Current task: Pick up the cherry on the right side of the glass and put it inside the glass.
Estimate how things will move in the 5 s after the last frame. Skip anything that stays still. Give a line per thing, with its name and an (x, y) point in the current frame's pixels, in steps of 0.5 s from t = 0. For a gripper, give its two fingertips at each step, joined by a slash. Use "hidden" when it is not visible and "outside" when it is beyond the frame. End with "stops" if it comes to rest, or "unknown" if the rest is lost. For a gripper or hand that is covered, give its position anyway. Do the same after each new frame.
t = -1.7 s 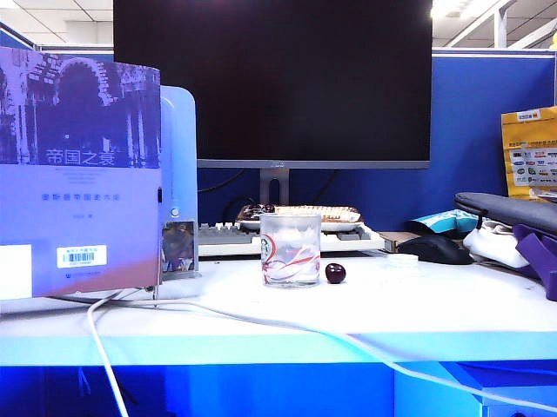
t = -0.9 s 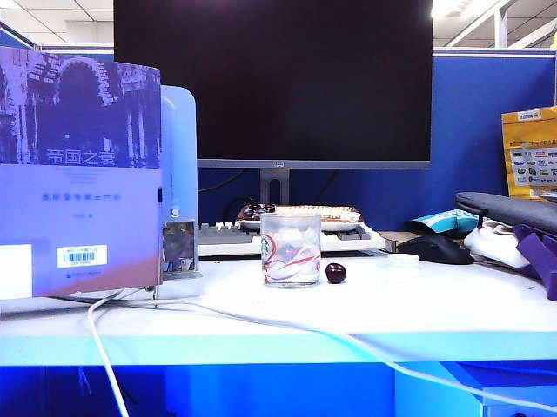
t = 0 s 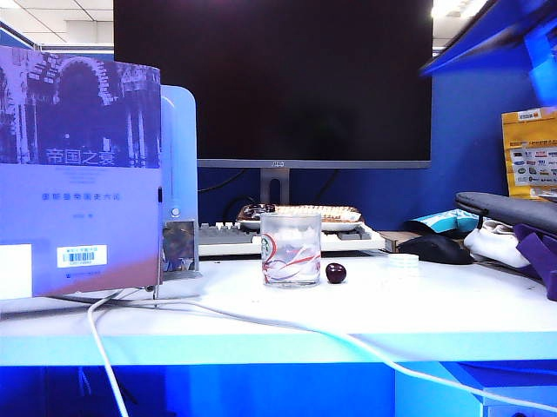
robot's right gripper: (426, 70)/(429, 74) (365, 170)/(417, 192) (352, 197)/(402, 200) (344, 230)/(393, 233) (341, 235)/(387, 233) (314, 236)/(358, 235) (325, 254)/(370, 245) (319, 266)/(362, 257) (314, 273)/(357, 267) (321, 283)/(356, 279) (321, 279)/(351, 276)

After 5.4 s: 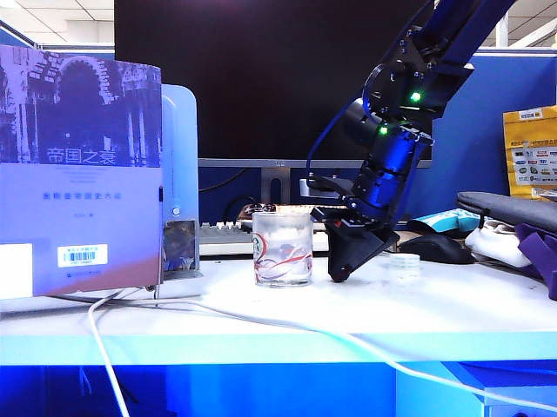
dark red cherry: (339, 273) (337, 257) (353, 200) (309, 156) (290, 189) (284, 231) (284, 264) stops
robot's right gripper: (328, 278)/(344, 276) (325, 269)/(341, 267) (340, 206)/(355, 206) (296, 142)/(309, 151) (267, 190)/(281, 199) (271, 186)/(294, 197) outside outside outside outside outside

